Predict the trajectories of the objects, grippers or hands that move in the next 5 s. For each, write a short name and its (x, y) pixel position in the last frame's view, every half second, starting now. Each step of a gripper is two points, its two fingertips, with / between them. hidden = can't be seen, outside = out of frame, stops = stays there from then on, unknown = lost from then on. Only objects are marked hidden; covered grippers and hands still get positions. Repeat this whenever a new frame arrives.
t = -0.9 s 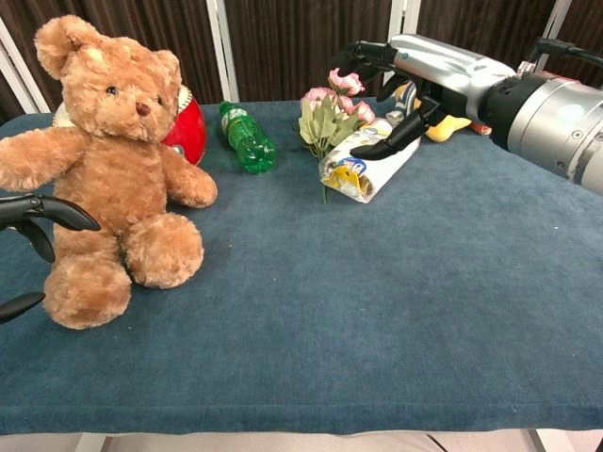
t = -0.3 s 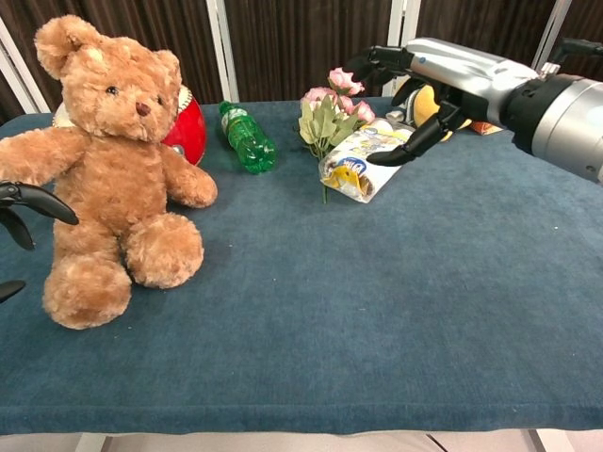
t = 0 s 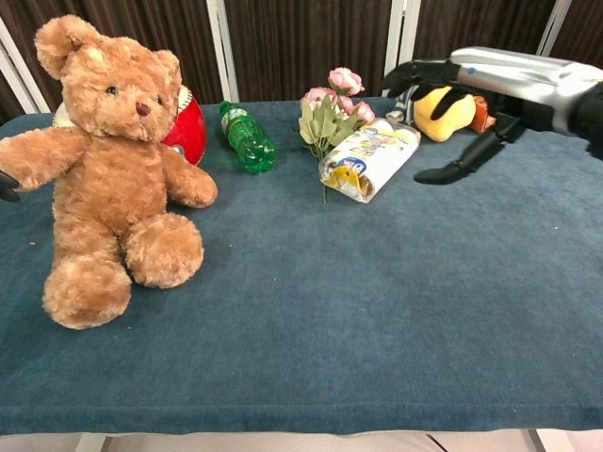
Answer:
left gripper: (0, 247)/(19, 186) outside outside outside outside (0, 234)/(13, 183) (0, 199)/(27, 173) (0, 166)/(12, 156) stops

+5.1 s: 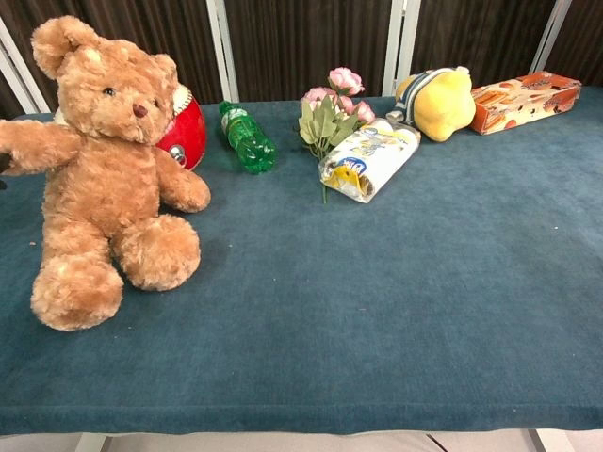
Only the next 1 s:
left gripper: (0, 166)/(11, 158) (0, 179)/(10, 173) outside

